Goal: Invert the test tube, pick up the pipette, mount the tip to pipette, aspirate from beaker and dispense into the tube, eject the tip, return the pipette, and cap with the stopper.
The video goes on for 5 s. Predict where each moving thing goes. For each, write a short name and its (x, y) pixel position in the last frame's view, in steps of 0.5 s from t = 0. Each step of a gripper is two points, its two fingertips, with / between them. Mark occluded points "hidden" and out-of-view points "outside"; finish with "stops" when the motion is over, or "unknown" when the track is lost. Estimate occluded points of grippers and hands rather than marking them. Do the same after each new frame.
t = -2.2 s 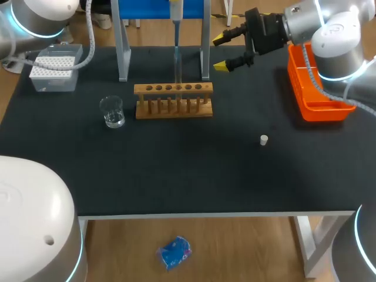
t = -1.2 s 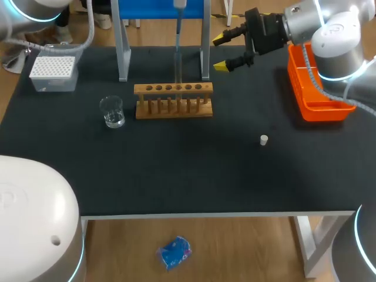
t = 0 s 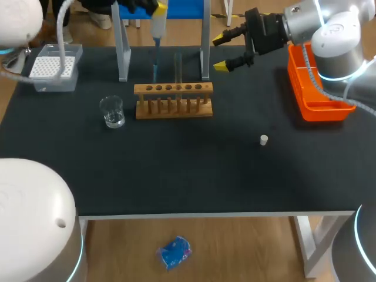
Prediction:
grey and blue pipette: (159, 26) (168, 53) (175, 72) (180, 75) stops
robot's left gripper: (162, 1)/(166, 7) (174, 37)/(177, 44) (176, 53)/(179, 60) (183, 58)/(185, 64) stops
robot's right gripper: (213, 67)/(211, 45) (213, 67)/(211, 45) (213, 67)/(211, 45) (213, 67)/(211, 45) (217, 65)/(216, 44) (231, 80)/(226, 57) (219, 80)/(209, 58) (200, 80)/(185, 61) (190, 82)/(173, 63) (183, 83)/(169, 64) (178, 86)/(166, 65)

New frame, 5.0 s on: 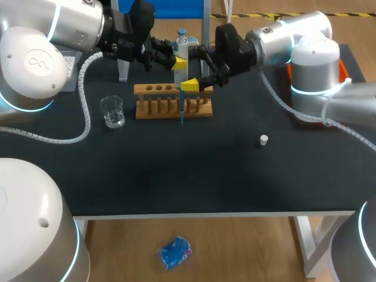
grey and blue pipette: (182, 75) (182, 75) (182, 75) (182, 75) (182, 74) (186, 71) (205, 63) (239, 54) (258, 48) (265, 44) (284, 41)
robot's left gripper: (184, 55)/(186, 62) (184, 55)/(186, 62) (184, 55)/(186, 62) (184, 55)/(186, 62) (184, 55)/(186, 62) (182, 49)/(189, 69) stops
robot's right gripper: (178, 86)/(166, 65) (177, 88)/(165, 67) (173, 83)/(166, 70) (171, 79)/(168, 73) (171, 80)/(168, 74) (173, 77)/(170, 71) (195, 71)/(192, 65) (229, 57)/(226, 51) (253, 51)/(249, 45) (253, 50)/(249, 44) (283, 43)/(279, 37)

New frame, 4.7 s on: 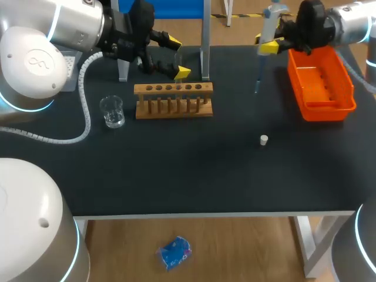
grey and blue pipette: (267, 43) (295, 40) (318, 36) (333, 37) (340, 41) stops
robot's left gripper: (181, 47)/(189, 71) (181, 47)/(189, 71) (181, 47)/(189, 71) (181, 47)/(189, 71) (181, 47)/(189, 71) (181, 47)/(189, 71) (183, 42)/(192, 67) (210, 10)/(215, 35) outside/(248, 9) outside outside
robot's right gripper: (259, 47)/(254, 42) (298, 40)/(294, 34) (309, 38)/(306, 33) (325, 37)/(322, 31) (332, 41)/(330, 35) stops

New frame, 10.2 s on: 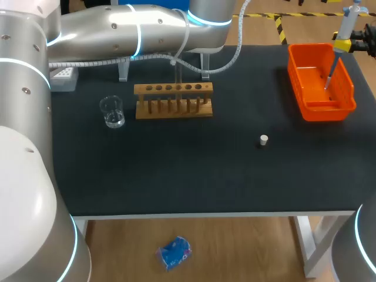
robot's left gripper: outside outside outside (352, 5)/(352, 5) (351, 6)/(351, 6) (349, 5)/(349, 5) (348, 5)/(348, 5) (348, 6)/(348, 6) (351, 9)/(351, 9) (349, 6)/(349, 6) outside

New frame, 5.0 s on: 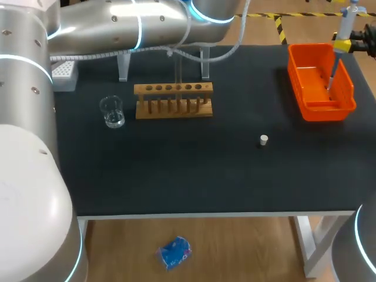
robot's left gripper: outside outside (348, 2)/(348, 2) (349, 6)/(349, 6) (350, 9)/(350, 9) (352, 15)/(352, 15) (348, 9)/(348, 9) outside outside outside (355, 3)/(355, 3)

